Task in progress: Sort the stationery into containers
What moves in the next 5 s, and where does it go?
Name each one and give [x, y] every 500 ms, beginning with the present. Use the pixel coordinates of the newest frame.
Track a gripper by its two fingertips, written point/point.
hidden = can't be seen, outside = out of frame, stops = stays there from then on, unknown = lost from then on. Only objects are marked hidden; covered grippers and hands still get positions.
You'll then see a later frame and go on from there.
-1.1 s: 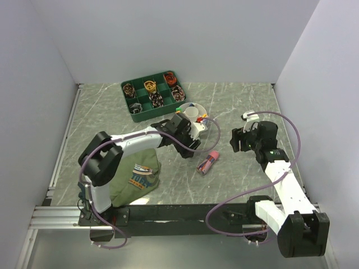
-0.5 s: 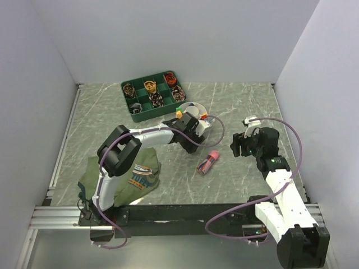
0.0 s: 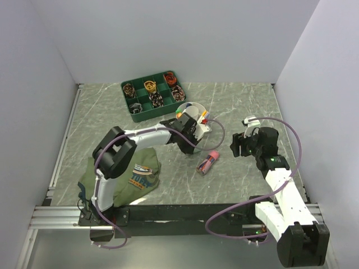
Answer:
pale green highlighter: hidden [205, 89] hidden hidden hidden hidden hidden [192, 105] stops
robot's left gripper: [192, 151]/[192, 152] [199, 94]/[200, 95] [190, 103]/[190, 104] [189, 97]/[188, 99] [189, 98]/[187, 102] [192, 96]/[188, 104] [186, 75]/[185, 88] [146, 80]/[160, 93] [134, 112]/[151, 116] [129, 112]/[146, 114] [126, 114]/[143, 116]
robot's right gripper: [231, 146]/[243, 142] [231, 145]/[243, 141] [231, 142]/[243, 138] [230, 141]/[243, 137] [230, 141]/[243, 136] [230, 141]/[243, 136] [230, 141]/[242, 136] [223, 138]/[234, 142] [214, 143]/[224, 152] [210, 152]/[220, 160] [205, 157]/[214, 164]

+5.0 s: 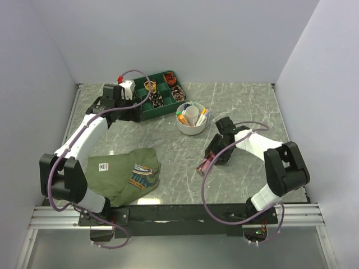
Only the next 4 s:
pink-capped tube of pens: [208, 163] [207, 159] [206, 129] [198, 100] [193, 101] [190, 102] [191, 105] [192, 113] [192, 113]
robot's left gripper: [126, 114]/[143, 116] [123, 113]/[140, 115] [130, 112]/[145, 114] [134, 114]/[149, 116] [137, 114]/[151, 116] [137, 112]/[151, 115] [137, 112]/[151, 115] [135, 107]/[150, 111] [131, 113]/[146, 117]
robot's right gripper: [205, 157]/[215, 164] [204, 160]/[212, 164] [203, 123]/[211, 123] [193, 97]/[201, 94] [187, 98]/[195, 94] [185, 99]/[193, 95] [185, 101]/[194, 97] [191, 100]/[209, 92] [216, 130]/[235, 124]

